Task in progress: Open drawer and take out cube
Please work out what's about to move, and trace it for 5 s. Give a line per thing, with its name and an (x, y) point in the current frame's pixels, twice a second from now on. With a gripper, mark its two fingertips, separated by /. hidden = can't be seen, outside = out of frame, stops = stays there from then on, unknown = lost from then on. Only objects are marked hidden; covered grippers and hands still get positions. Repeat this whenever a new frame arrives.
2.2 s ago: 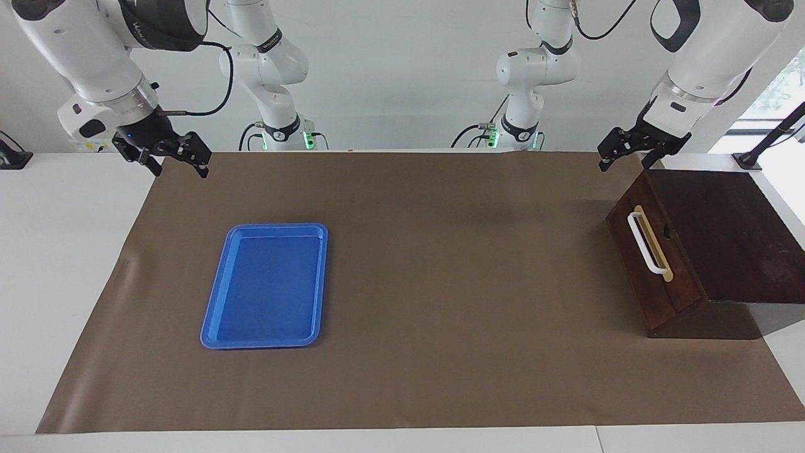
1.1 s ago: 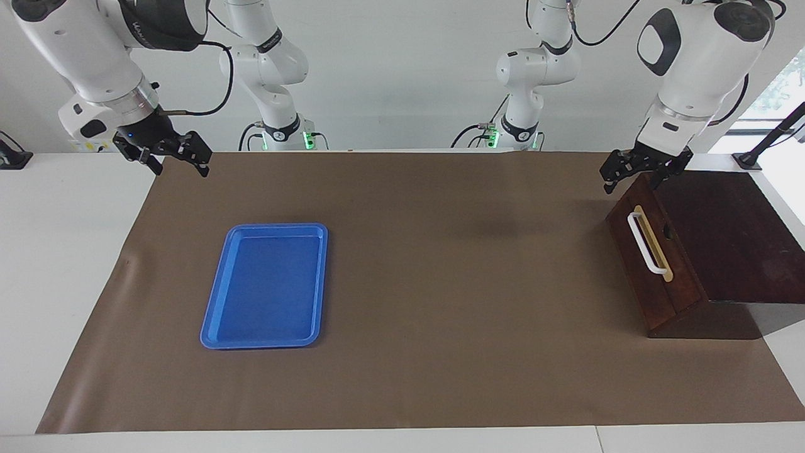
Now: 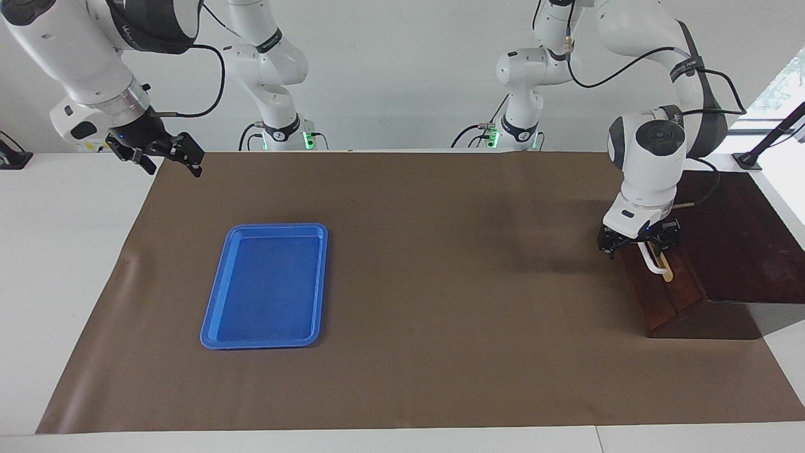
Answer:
wooden drawer with white handle: (702, 248) (698, 248) (687, 249) (657, 248) (640, 247) stops
robot's left gripper: (615, 256)/(658, 253) (610, 258)/(651, 256) (576, 264)/(616, 259) (553, 262)/(592, 259) (547, 259)/(585, 256) (570, 241)/(608, 230) (632, 245)/(648, 217) (643, 250)/(637, 218) (641, 246)/(630, 215) (639, 247)/(625, 221) (635, 237)/(634, 235)
robot's right gripper: (155, 171)/(197, 174) (155, 171)/(197, 173) (155, 171)/(198, 174) (156, 171)/(198, 174) (156, 171)/(198, 173) (156, 170)/(198, 173) (156, 170)/(198, 172) (154, 170)/(196, 173) (175, 175)/(208, 191) (242, 206)/(264, 231) (290, 208)/(303, 238)

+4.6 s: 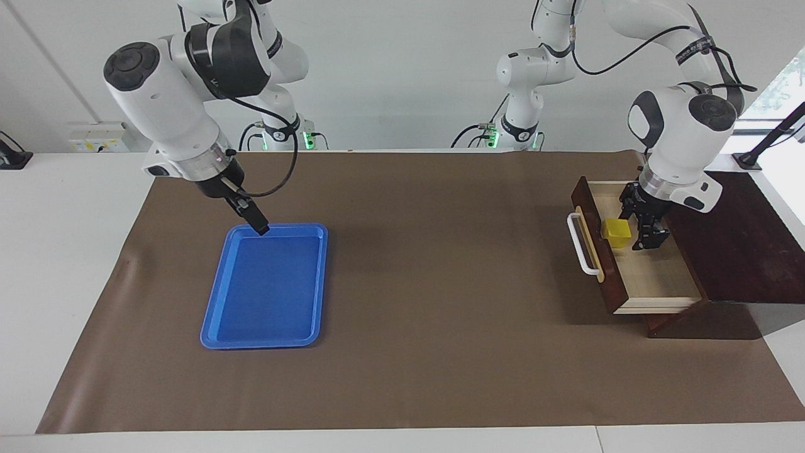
yellow cube: (616, 233) (616, 243) (616, 244) (616, 245) (618, 245) (618, 246) (619, 248) (623, 232) (581, 214) (515, 212) (488, 215)
robot's left gripper: (637, 246)/(625, 224) (633, 236)/(633, 236) (637, 248)/(626, 226) (648, 257)/(629, 228) (634, 262)/(616, 232) (634, 261)/(617, 234) (629, 258)/(618, 241) (640, 245)/(630, 227) (600, 219)/(593, 199) (521, 219)/(512, 200) (497, 224)/(489, 205)
robot's right gripper: (249, 210)/(270, 236) (294, 207)/(306, 238) (320, 201)/(327, 235) (342, 203)/(350, 236) (359, 203)/(369, 235) (381, 212)/(386, 245) (394, 216)/(396, 250) (401, 221)/(404, 255) (405, 225)/(410, 258) stops

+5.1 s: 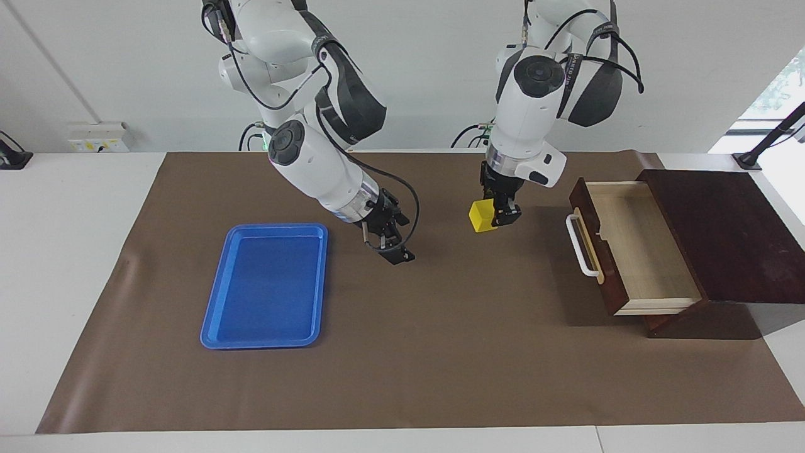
yellow cube: (484, 215) (483, 216) (481, 218) (472, 218) stops
robot's left gripper: (497, 224)/(489, 205) (497, 225)/(488, 207) (491, 226)/(482, 208) (481, 225)/(474, 207) stops
robot's right gripper: (406, 225)/(410, 258) (411, 221)/(418, 252) (424, 220)/(435, 251) (441, 215)/(453, 245) (441, 215)/(453, 245) (438, 214)/(450, 243) (446, 213)/(458, 243) (455, 210)/(467, 240) (458, 209)/(470, 237) (468, 202)/(480, 230) (467, 203)/(479, 231)

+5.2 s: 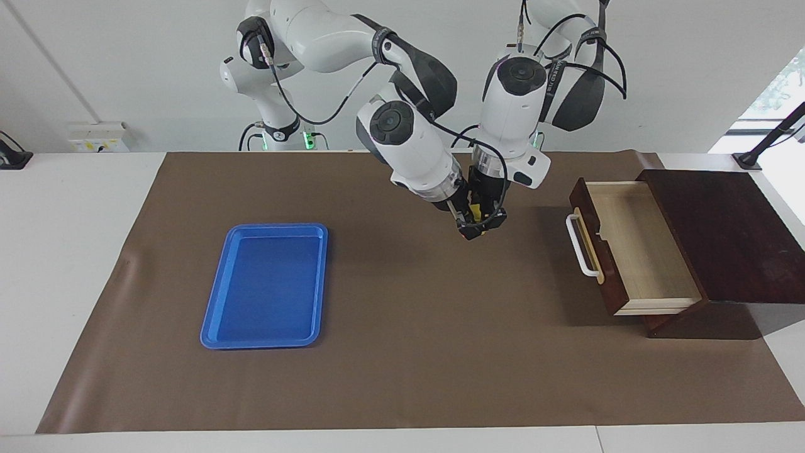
yellow cube: (473, 220) (473, 220) (475, 221) (476, 222) (472, 228) (418, 262) (347, 293) (305, 301) (279, 295) stops
wooden drawer with white handle: (639, 248) (639, 248) (639, 248) (639, 248) (639, 248) (639, 248) (641, 248) (644, 247) (678, 247) (701, 248) (702, 248)
robot's left gripper: (484, 229)/(476, 211) (484, 229)/(476, 211) (487, 230)/(478, 213) (489, 233)/(478, 209) (519, 242)/(503, 210) (557, 250)/(543, 218) (596, 257)/(582, 224) (610, 254)/(599, 222) (646, 252)/(635, 220) (667, 248)/(656, 217) (660, 238)/(658, 207)
robot's right gripper: (466, 205)/(477, 233) (466, 210)/(476, 237) (469, 214)/(476, 233) (470, 215)/(478, 234) (470, 217)/(477, 236) (421, 253)/(427, 273) (330, 289)/(330, 310) (292, 293)/(286, 315) (275, 285)/(268, 306) (277, 279)/(273, 298) (278, 281)/(273, 300)

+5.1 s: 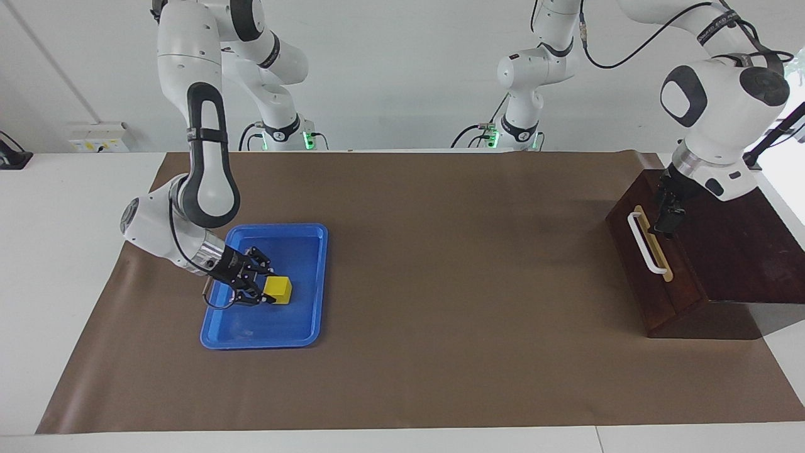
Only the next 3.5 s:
robot's left gripper: (657, 233)/(658, 203) (611, 194)/(639, 175) (595, 180)/(630, 169) (587, 173)/(624, 164) (587, 170)/(624, 163) (590, 169)/(627, 164) (592, 174)/(631, 169) (594, 177)/(633, 173)
robot's right gripper: (278, 282)/(274, 300) (283, 280)/(279, 299) (284, 274)/(279, 301) (270, 246)/(270, 276) (227, 182)/(241, 204) (175, 160)/(216, 165) (178, 158)/(221, 159) (178, 159)/(222, 157)

